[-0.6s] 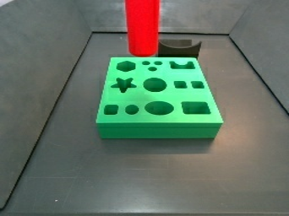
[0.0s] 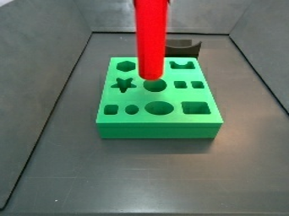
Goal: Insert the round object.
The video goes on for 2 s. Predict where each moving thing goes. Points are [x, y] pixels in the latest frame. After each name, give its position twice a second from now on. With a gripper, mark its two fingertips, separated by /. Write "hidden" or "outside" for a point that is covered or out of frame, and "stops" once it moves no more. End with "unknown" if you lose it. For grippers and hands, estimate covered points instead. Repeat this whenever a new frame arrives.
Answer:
red cylinder: [151, 36] [157, 46] [157, 51] [155, 55] [154, 58]
robot gripper: [135, 5]/[169, 4] [141, 25]/[174, 23] [141, 33]/[174, 32] [140, 39]/[172, 38] [139, 42]/[171, 42]

